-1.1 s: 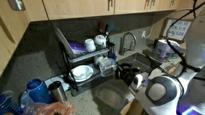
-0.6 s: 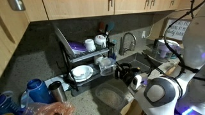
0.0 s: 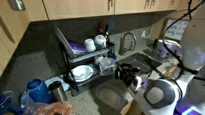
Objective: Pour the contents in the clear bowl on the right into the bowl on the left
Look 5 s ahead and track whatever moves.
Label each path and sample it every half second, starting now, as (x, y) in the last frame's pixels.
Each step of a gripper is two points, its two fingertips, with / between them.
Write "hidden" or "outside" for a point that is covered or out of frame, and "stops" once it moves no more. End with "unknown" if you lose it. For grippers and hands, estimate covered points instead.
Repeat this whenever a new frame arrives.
clear round plastic bowl: (107, 66) (108, 70) (109, 70) (110, 68) (113, 70) (117, 73) (119, 78) (120, 79) (120, 78) (120, 78) (121, 79)
gripper: (117, 63)/(116, 64) (116, 68)/(115, 68) (115, 66)/(115, 67) (116, 63)/(116, 64) (119, 65)/(118, 66) (121, 68)/(121, 69) (124, 73)/(123, 74) (125, 75)/(125, 75) (124, 75)/(124, 76) (125, 73)/(125, 74) (127, 74)/(126, 74)

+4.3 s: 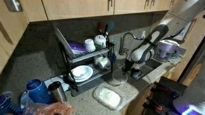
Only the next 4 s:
clear round plastic bowl: (119, 77) (121, 78) (122, 79) (123, 81) (124, 83) stops
gripper: (124, 74)/(124, 74) (126, 73)/(126, 74) (128, 75)/(127, 75) (129, 78)/(128, 78) (130, 79)/(128, 80) (131, 77)/(126, 79) (129, 73)/(124, 76) (128, 71)/(122, 74) (128, 69)/(124, 73)

